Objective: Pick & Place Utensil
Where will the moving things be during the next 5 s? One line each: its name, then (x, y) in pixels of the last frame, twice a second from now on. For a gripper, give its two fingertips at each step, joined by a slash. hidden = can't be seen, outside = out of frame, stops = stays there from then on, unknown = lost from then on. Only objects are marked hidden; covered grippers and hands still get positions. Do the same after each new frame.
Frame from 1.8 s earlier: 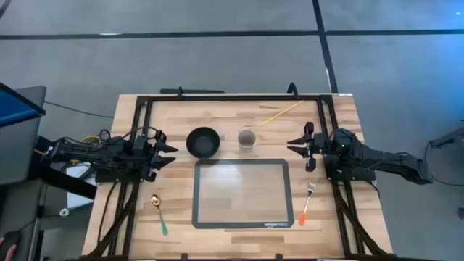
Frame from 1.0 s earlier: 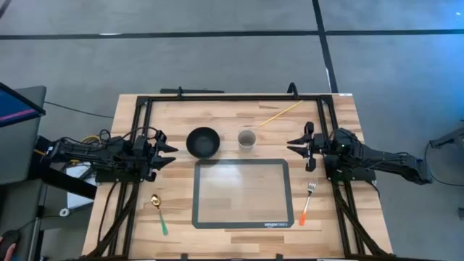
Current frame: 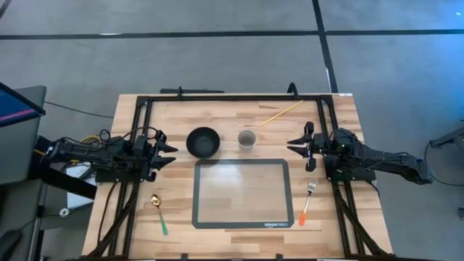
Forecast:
robot's left gripper: (178, 151)/(176, 158) (178, 151)/(176, 158) (178, 151)/(176, 158) (178, 151)/(176, 158) (178, 151)/(176, 158) (178, 151)/(176, 158) (178, 149)/(176, 157) (177, 148)/(176, 156) (191, 138)/(192, 146) (206, 155)/(207, 162) (205, 150)/(206, 157)
robot's right gripper: (287, 146)/(287, 143) (287, 146)/(287, 143) (287, 146)/(287, 143) (287, 146)/(287, 143) (287, 146)/(287, 143) (287, 146)/(287, 143) (287, 146)/(287, 143) (287, 146)/(287, 142) (294, 141)/(293, 137) stops

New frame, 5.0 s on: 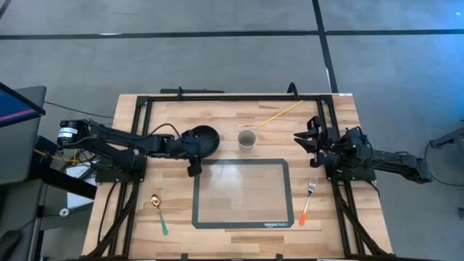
black bowl: (203, 141) (202, 139) (216, 156) (232, 187) (237, 198) stops
robot's left gripper: (205, 150)/(206, 157) (205, 153)/(206, 155) (215, 173)/(215, 173) (224, 205)/(224, 205) (230, 214)/(229, 215) (231, 207)/(227, 215) (216, 173)/(214, 183) (214, 163)/(213, 171) (213, 147)/(213, 155) (208, 131)/(210, 138) (209, 124)/(212, 131)
robot's right gripper: (294, 138)/(294, 135) (294, 139)/(294, 134) (294, 140)/(294, 130) (294, 138)/(294, 129) (298, 136)/(298, 127) (299, 139)/(298, 129) (302, 142)/(301, 133) (292, 145)/(290, 137) (263, 162)/(265, 156) (272, 213)/(276, 212) (304, 211)/(310, 211)

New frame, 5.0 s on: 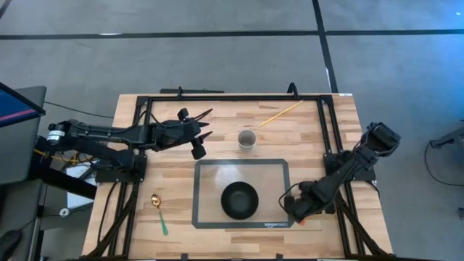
fork with orange handle: (307, 202) (307, 202) hidden (286, 192) (273, 193) (260, 197) (257, 204) (254, 212) (253, 217) (252, 222) (252, 218)
robot's left gripper: (209, 124)/(212, 131) (209, 124)/(212, 131) (209, 125)/(212, 132) (214, 158)/(212, 166) (210, 178)/(206, 185) (226, 186)/(226, 188) (229, 191)/(229, 191) stops
robot's right gripper: (304, 211)/(310, 211) (305, 203)/(311, 203) (303, 200)/(305, 199) (289, 192)/(290, 192) (274, 195)/(274, 195) (262, 205)/(262, 205) (262, 206)/(262, 206) (258, 217)/(258, 217) (255, 223)/(255, 223) (250, 217)/(251, 217) (247, 211)/(249, 210)

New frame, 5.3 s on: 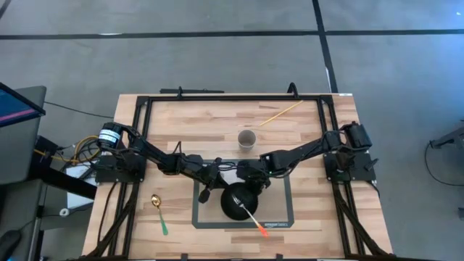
gold spoon with green handle: (160, 214) (160, 214) (160, 214) (160, 214) (160, 214) (160, 214) (160, 214) (160, 214) (160, 214) (171, 211) (192, 210)
robot's left gripper: (230, 189)/(230, 189) (230, 189)/(230, 189) (230, 188)/(230, 189) (224, 172)/(224, 172) (201, 159)/(202, 164) (186, 185)/(189, 188) (159, 217)/(164, 219) (156, 213)/(161, 214) (157, 214)/(162, 215) (165, 212)/(166, 212) (192, 203)/(192, 203)
robot's right gripper: (244, 203)/(244, 203) (246, 198)/(246, 198) (236, 192)/(236, 192) (251, 164)/(251, 164) (245, 160)/(245, 160) (245, 144)/(245, 144) (243, 134)/(243, 134) (242, 129)/(242, 129) stops

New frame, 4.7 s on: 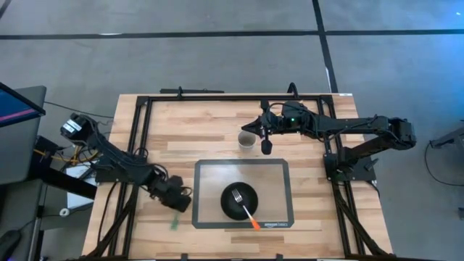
gold spoon with green handle: (178, 209) (201, 210) (223, 212) (234, 217) (233, 214) (225, 217) (228, 210) (231, 202) (242, 205) stops
robot's left gripper: (179, 208)/(179, 208) (202, 203)/(202, 203) (224, 206)/(224, 206) (233, 218)/(233, 218) (231, 215)/(232, 215) (223, 218)/(223, 218) (227, 211)/(227, 210) (227, 211)/(228, 210) (230, 207)/(231, 206) (234, 202)/(235, 202) (217, 171)/(216, 172)
robot's right gripper: (241, 129)/(241, 129) (241, 129)/(241, 129) (248, 157)/(248, 157) (261, 185)/(261, 185) (253, 195)/(253, 195) (251, 197)/(251, 197) (251, 196)/(251, 196) (252, 198)/(252, 198) (252, 197)/(252, 197) (251, 193)/(251, 193) (247, 166)/(247, 166)

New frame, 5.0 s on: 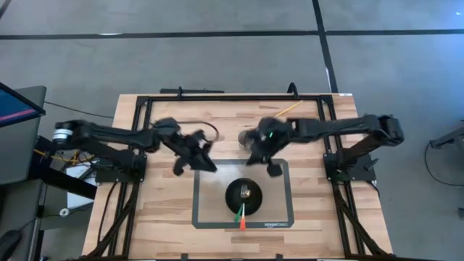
grey cup: (246, 141) (246, 141) (246, 141) (250, 140) (252, 140) hidden hidden hidden (273, 170) stops
robot's left gripper: (217, 171)/(216, 172) (207, 143)/(207, 144) (207, 135)/(206, 137) (206, 132)/(206, 133) stops
robot's right gripper: (247, 166)/(247, 166) (238, 145)/(238, 145) (244, 149)/(245, 145) (245, 146)/(246, 143) (251, 149)/(251, 148) (266, 172)/(267, 172) (267, 177)/(268, 175) (268, 177)/(270, 173) (278, 144)/(279, 140) (264, 122)/(265, 118) (266, 123)/(266, 120)

